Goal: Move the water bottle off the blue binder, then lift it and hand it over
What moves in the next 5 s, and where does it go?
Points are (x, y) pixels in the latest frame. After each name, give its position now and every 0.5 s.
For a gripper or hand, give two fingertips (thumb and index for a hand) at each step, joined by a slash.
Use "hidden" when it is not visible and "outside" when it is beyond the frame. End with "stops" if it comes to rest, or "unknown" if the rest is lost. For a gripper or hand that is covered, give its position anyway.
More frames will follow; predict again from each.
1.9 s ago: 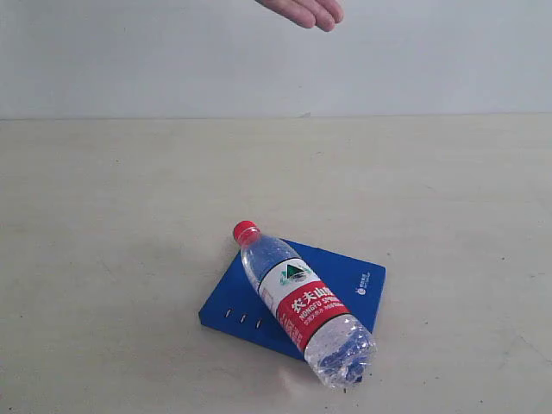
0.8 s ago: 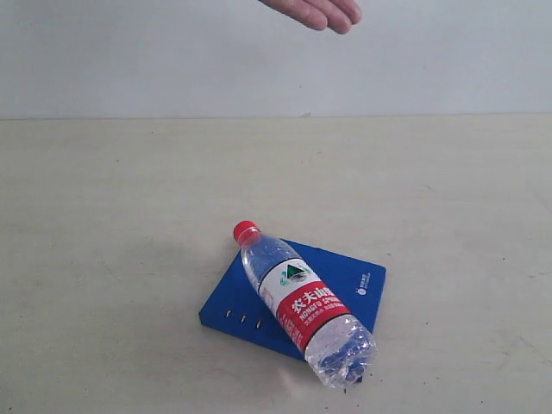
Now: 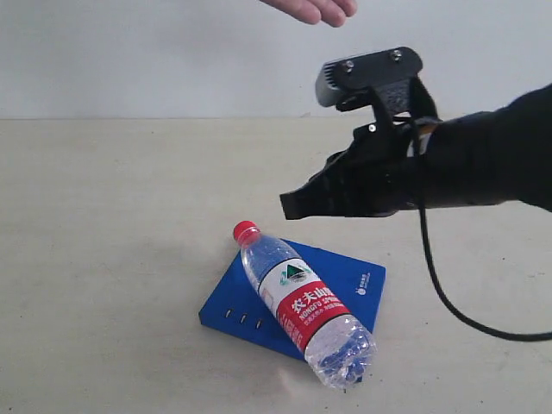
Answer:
clear water bottle with red label: (304, 304) (304, 304) (304, 304) (309, 307) (334, 306) (373, 263) (467, 230) (484, 155) (489, 145) (516, 201) (519, 201)
human hand: (338, 0)/(355, 3) (313, 0)/(330, 0) (300, 0)/(317, 0) (282, 0)/(299, 1) (273, 0)/(289, 0) outside outside outside outside outside outside
robot's right gripper: (313, 188)/(314, 187) (270, 227)/(312, 206) (240, 214)/(279, 194) (237, 251)/(275, 231) (247, 259)/(274, 243) (292, 192)/(313, 178) (425, 161)/(452, 146) (433, 49)/(462, 35) (517, 59)/(546, 57) (517, 107)/(547, 103) (509, 109)/outside

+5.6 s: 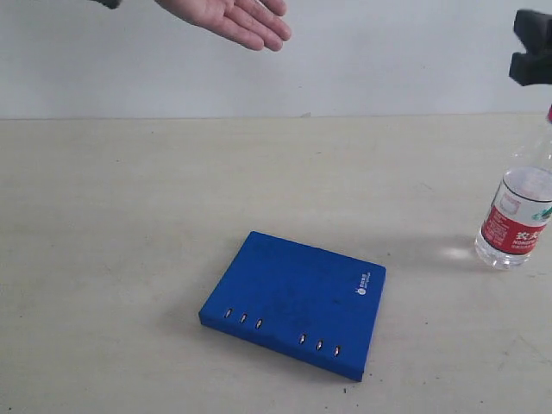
blue binder: (296, 302) (296, 302) (296, 302) (296, 302) (296, 302) (296, 302) (296, 302) (296, 302) (290, 305) (272, 315) (250, 325)
human hand: (273, 0)/(285, 10) (248, 0)/(262, 0) (237, 0)/(251, 0) (242, 0)/(256, 0) (225, 0)/(238, 0) (212, 0)/(225, 0) (198, 0)/(210, 0) (182, 0)/(194, 0) (171, 0)/(183, 0) (163, 0)/(172, 5) (163, 0)/(172, 20)
robot's left gripper: outside outside outside outside outside (44, 339)/(46, 338) (31, 308)/(32, 306) (46, 313)/(49, 312) (77, 307)/(80, 307) (86, 300)/(89, 300) (87, 300)/(90, 300)
robot's right gripper: (520, 18)/outside (296, 140)/(337, 100) (310, 254)/(346, 238) (325, 237)/(360, 222) (310, 223)/(343, 209) (291, 246)/(322, 237) (285, 250)/(316, 241) (294, 246)/(326, 234) (328, 258)/(359, 254) (322, 260)/(352, 260) (290, 284)/(312, 290)

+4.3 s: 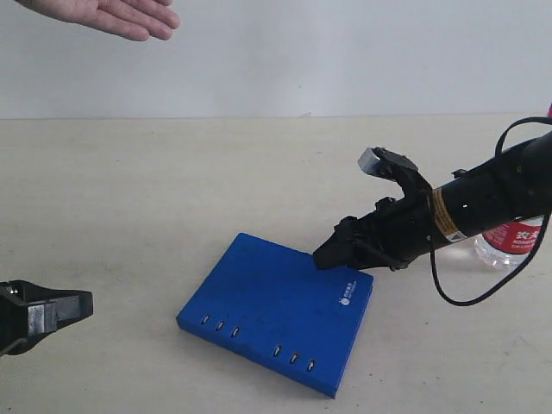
blue binder: (279, 310) (258, 324) (233, 327) (269, 297) (298, 272) (300, 271) (301, 270) (300, 270) (265, 294) (233, 311) (234, 308)
human hand: (162, 0)/(172, 1) (164, 0)/(174, 14) (161, 0)/(168, 32) (160, 0)/(166, 33) (160, 1)/(166, 35) (163, 3)/(169, 38) (159, 3)/(165, 38) (156, 3)/(161, 38) (153, 5)/(158, 39) (148, 7)/(153, 41) (147, 8)/(152, 41)
robot's left gripper: (86, 300)/(89, 300) (86, 300)/(89, 300) (94, 299)/(96, 299) (100, 298)/(103, 298) (101, 300)/(103, 300) (138, 284)/(140, 283) (141, 290)/(143, 289) (142, 289)/(144, 289) (139, 291)/(141, 290) (121, 297)/(141, 291) (119, 298)/(145, 289)
robot's right gripper: (313, 262)/(342, 264) (300, 282)/(326, 286) (279, 286)/(296, 296) (265, 327)/(266, 327) (324, 273)/(325, 273) (323, 272)/(324, 272) (309, 200)/(321, 210) (306, 234)/(310, 238) (265, 263)/(265, 263) (234, 266)/(234, 266) (230, 253)/(230, 253)

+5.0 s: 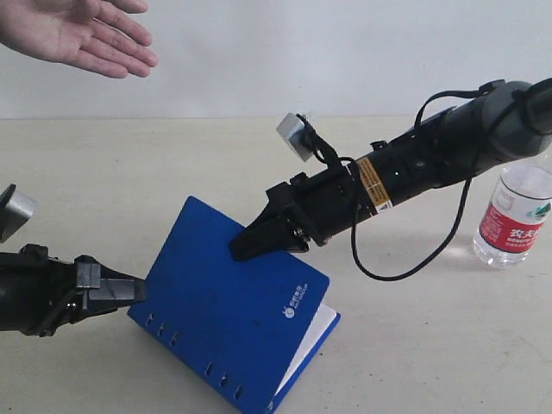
blue binder: (234, 308) (232, 319) (230, 321) (235, 329) (238, 333) (238, 332) (268, 328) (288, 326) stops
human hand: (147, 8)/(152, 41) (146, 9)/(150, 42) (140, 15)/(145, 46) (140, 19)/(145, 50) (135, 25)/(140, 56) (135, 27)/(140, 58) (134, 26)/(139, 58) (133, 25)/(138, 57) (129, 28)/(133, 58) (125, 31)/(130, 62) (126, 32)/(131, 63)
robot's left gripper: (119, 298)/(145, 289) (124, 297)/(150, 286) (124, 297)/(150, 286) (121, 315)/(148, 303) (144, 338)/(167, 323) (137, 342)/(162, 327) (158, 297)/(180, 281) (186, 259)/(211, 247) (175, 303)/(206, 292) (188, 332)/(221, 322) (189, 332)/(222, 322)
robot's right gripper: (230, 253)/(230, 253) (228, 267)/(232, 269) (207, 290)/(207, 290) (224, 221)/(224, 221) (237, 201)/(261, 206) (258, 265)/(264, 267) (241, 286)/(241, 287) (238, 274)/(238, 274) (302, 262)/(302, 263) (349, 271)/(349, 271) (349, 308)/(378, 309)

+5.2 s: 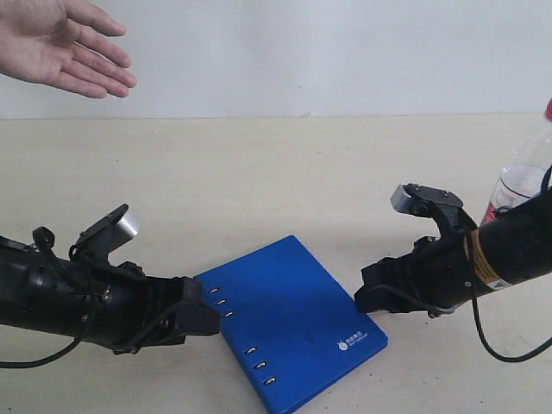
blue binder: (289, 322) (267, 332) (260, 338) (260, 338) (273, 329) (287, 320) (299, 311) (304, 306) (322, 294) (327, 293) (341, 300)
human hand: (126, 31)/(131, 63) (128, 30)/(133, 62) (122, 29)/(128, 61) (115, 34)/(120, 66) (114, 33)/(120, 65) (114, 32)/(121, 64) (114, 32)/(121, 64) (115, 32)/(122, 64) (116, 29)/(122, 61) (114, 27)/(122, 59) (121, 22)/(130, 55)
robot's left gripper: (189, 332)/(222, 322) (195, 319)/(227, 309) (202, 295)/(234, 286) (173, 312)/(208, 301) (211, 327)/(242, 317) (251, 299)/(277, 289) (222, 297)/(252, 288) (218, 311)/(255, 298) (246, 307)/(284, 290) (299, 258)/(319, 251) (315, 274)/(330, 267)
robot's right gripper: (354, 306)/(385, 307) (311, 333)/(335, 342) (310, 339)/(320, 342) (319, 331)/(349, 339) (289, 319)/(304, 329) (294, 329)/(294, 329) (338, 290)/(338, 291) (332, 292)/(333, 293) (333, 286)/(333, 286) (339, 323)/(339, 323) (346, 324)/(346, 324)

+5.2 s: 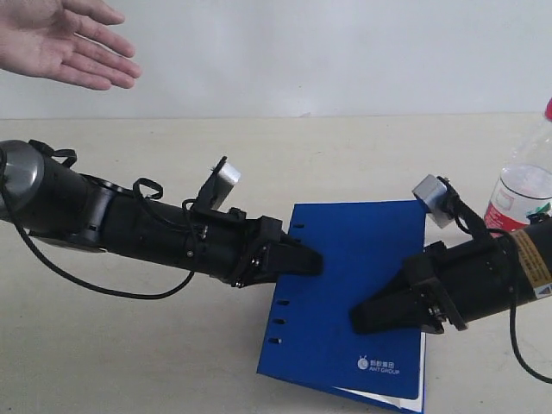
blue binder: (347, 303) (341, 278) (333, 270) (329, 277) (333, 273) (339, 268) (329, 250) (292, 234) (245, 256) (201, 234) (175, 221)
human hand: (124, 19)/(135, 53) (126, 14)/(136, 49) (130, 10)/(140, 46) (138, 8)/(149, 45) (139, 7)/(151, 45) (136, 5)/(148, 43) (142, 2)/(155, 36) (167, 0)/(183, 26) (200, 0)/(220, 18) (210, 6)/(215, 46) (216, 10)/(211, 62)
robot's left gripper: (317, 276)/(332, 269) (312, 238)/(328, 237) (294, 262)/(304, 266) (288, 278)/(297, 283) (296, 277)/(316, 295) (319, 260)/(336, 274) (319, 250)/(333, 263) (279, 205)/(294, 219) (224, 236)/(239, 250) (161, 250)/(179, 260) (156, 166)/(177, 167)
robot's right gripper: (347, 324)/(347, 325) (337, 306)/(352, 317) (337, 317)/(360, 326) (336, 323)/(358, 328) (341, 323)/(362, 325) (345, 322)/(359, 323) (342, 317)/(358, 320) (329, 308)/(348, 316) (335, 312)/(337, 313) (373, 194)/(373, 194) (500, 127)/(500, 127)

